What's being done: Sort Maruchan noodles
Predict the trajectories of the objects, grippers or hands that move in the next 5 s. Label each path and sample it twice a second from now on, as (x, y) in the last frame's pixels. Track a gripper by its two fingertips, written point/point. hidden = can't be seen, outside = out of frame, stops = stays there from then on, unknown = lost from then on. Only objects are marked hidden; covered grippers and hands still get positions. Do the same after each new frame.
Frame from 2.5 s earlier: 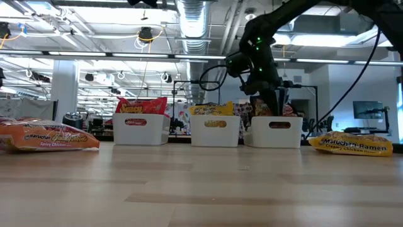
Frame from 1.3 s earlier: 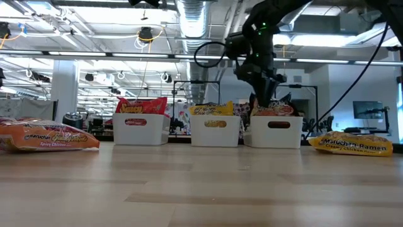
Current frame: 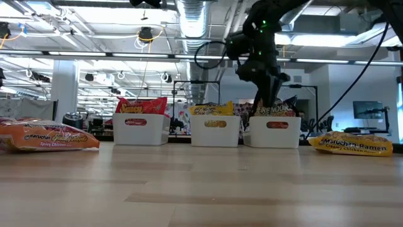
yellow creamy chicken ramen packet: (351, 144) (351, 144) (351, 144) (350, 144) (347, 144) (336, 139) (298, 117) (249, 96) (213, 91) (213, 107) (217, 112)
robot's left gripper: (160, 7)/(160, 3) (150, 9)/(150, 4) (140, 0)/outside (127, 13)/(126, 7) stops
robot's right gripper: (268, 105)/(272, 106) (286, 86)/(289, 87) (333, 87)/(340, 89) (349, 112)/(364, 112) (338, 137)/(359, 137) (334, 144)/(344, 145) (309, 123)/(310, 123) (243, 79)/(243, 79) (217, 85)/(217, 85) (216, 102)/(216, 102) (213, 105)/(213, 105)

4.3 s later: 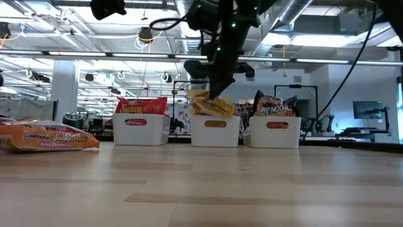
yellow creamy chicken ramen packet: (212, 104) (216, 110) (216, 113) (215, 115) (215, 115) stops
robot's left gripper: (126, 12)/(125, 6) (126, 12)/(125, 6) (126, 13)/(125, 7) (126, 13)/(125, 7) (126, 13)/(125, 7) (126, 13)/(125, 7) (126, 14)/(125, 8) (105, 30)/(106, 20) (65, 67)/(71, 59) (46, 97)/(59, 91) (39, 130)/(53, 129)
robot's right gripper: (212, 97)/(212, 97) (220, 104)/(220, 104) (214, 111)/(216, 111) (210, 107)/(218, 108) (202, 103)/(210, 105) (201, 120)/(209, 121) (200, 97)/(208, 100) (199, 76)/(206, 80) (209, 53)/(215, 58) (222, 60)/(227, 65) (224, 62)/(228, 66)

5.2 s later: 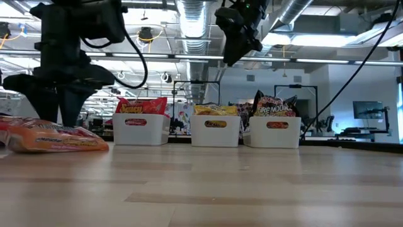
orange spicy chicken noodle packet: (48, 136) (52, 135) (89, 117) (116, 100) (132, 93) (139, 100) (141, 108) (142, 109) (142, 109) stops
robot's left gripper: (40, 138)/(56, 139) (48, 138)/(52, 139) (93, 115)/(93, 115) (125, 84)/(125, 84) (132, 87)/(132, 87) (141, 95)/(141, 95) (145, 102)/(145, 102) (145, 107)/(144, 107) (137, 111)/(137, 113) (138, 110)/(137, 112) (140, 105)/(140, 106)

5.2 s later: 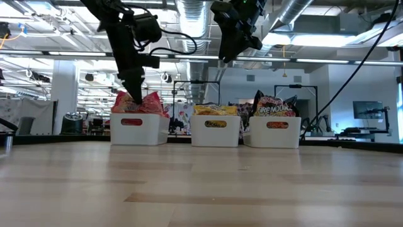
robot's left gripper: (140, 104)/(140, 105) (137, 100)/(138, 100) (139, 97)/(141, 97) (142, 84)/(144, 81) (136, 108)/(137, 106) (128, 128)/(130, 127) (136, 110)/(137, 109) (150, 67)/(151, 63) (122, 35)/(120, 29) (102, 55)/(101, 49) (104, 84)/(104, 79)
robot's right gripper: (219, 59)/(225, 63) (220, 59)/(225, 63) (220, 59)/(225, 63) (220, 58)/(225, 63) (220, 59)/(225, 63) (220, 59)/(226, 63) (220, 59)/(226, 63) (224, 47)/(228, 53) (240, 19)/(241, 28) (248, 17)/(248, 27) (266, 10)/(264, 21)

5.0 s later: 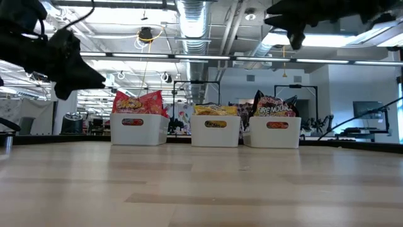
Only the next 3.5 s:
robot's left gripper: (104, 84)/(104, 79) (103, 89)/(105, 84) (104, 89)/(104, 87) stops
robot's right gripper: (266, 10)/(264, 21) (301, 27)/(296, 37) (319, 52)/(313, 61) (311, 72)/(308, 80) (310, 77)/(308, 84) stops

